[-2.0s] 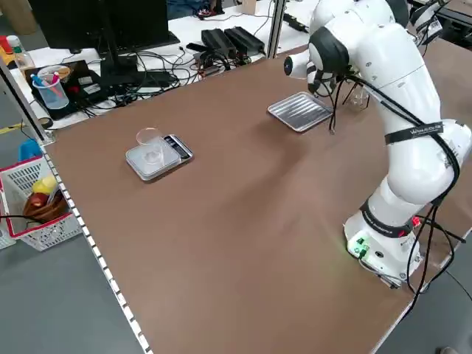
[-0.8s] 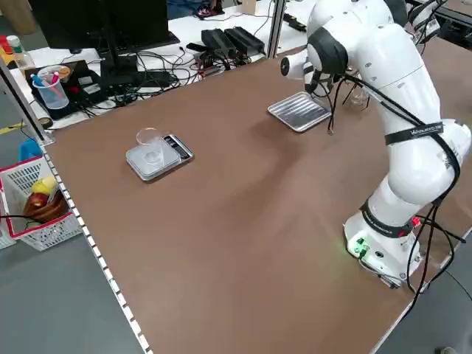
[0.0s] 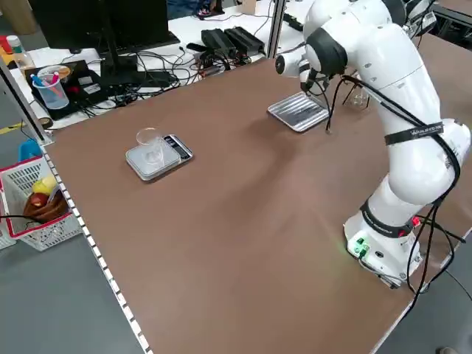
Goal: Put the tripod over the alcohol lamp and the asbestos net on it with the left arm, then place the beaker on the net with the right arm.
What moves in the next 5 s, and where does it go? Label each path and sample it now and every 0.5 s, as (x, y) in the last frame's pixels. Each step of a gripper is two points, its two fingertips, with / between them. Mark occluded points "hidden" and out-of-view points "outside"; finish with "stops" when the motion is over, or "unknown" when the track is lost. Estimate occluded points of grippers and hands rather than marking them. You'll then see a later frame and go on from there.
square asbestos net: hidden hidden hidden hidden hidden (370, 57) (369, 59) (368, 63) (367, 69) (365, 75) (366, 76)
robot's left gripper: (342, 65)/(339, 70) (320, 65)/(317, 70) (293, 70)/(289, 75) (278, 79)/(273, 83) (270, 71)/(264, 76) (267, 62)/(256, 68) (276, 37)/(255, 48) (274, 18)/(252, 28) (274, 22)/(254, 33) (275, 21)/(255, 29) (276, 4)/(255, 10)
robot's right gripper: (368, 50)/(375, 54) (363, 38)/(371, 43) (359, 32)/(367, 37) (357, 34)/(366, 39) (357, 43)/(366, 48) (364, 52)/(374, 56) (367, 55)/(377, 59) (368, 58)/(378, 64) (369, 61)/(379, 68) (370, 65)/(380, 71) (368, 69)/(378, 75)

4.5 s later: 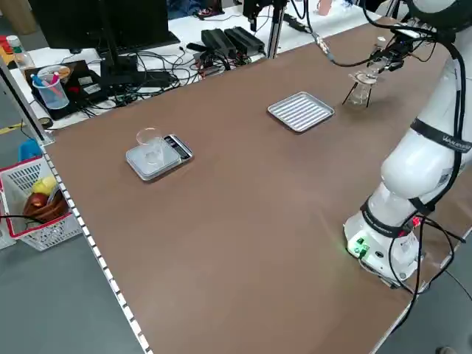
robot's left gripper: (275, 21)/(255, 29) (276, 4)/(255, 10) outside/(253, 3) stops
robot's right gripper: (370, 65)/(380, 71) (368, 69)/(378, 75) (366, 68)/(376, 73) (366, 67)/(376, 73) (365, 66)/(377, 73) (364, 65)/(380, 73) (364, 63)/(379, 72) (365, 58)/(380, 66) (373, 38)/(387, 47) (381, 19)/(390, 31) outside/(389, 11)

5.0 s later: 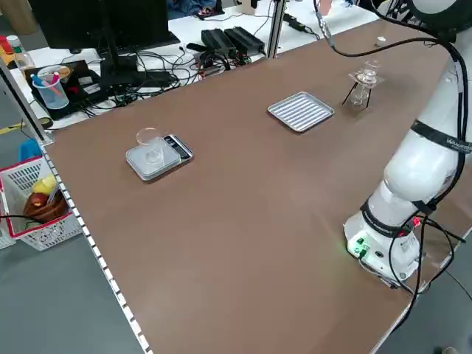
robot's left gripper: outside/(255, 5) outside/(257, 4) outside/(259, 3) outside/(259, 3) outside/(259, 3) outside/(259, 3) outside/(258, 3) outside/(260, 2) outside/(261, 1) outside/(261, 1) outside
robot's right gripper: outside/(389, 11) outside outside outside outside outside outside outside outside outside outside

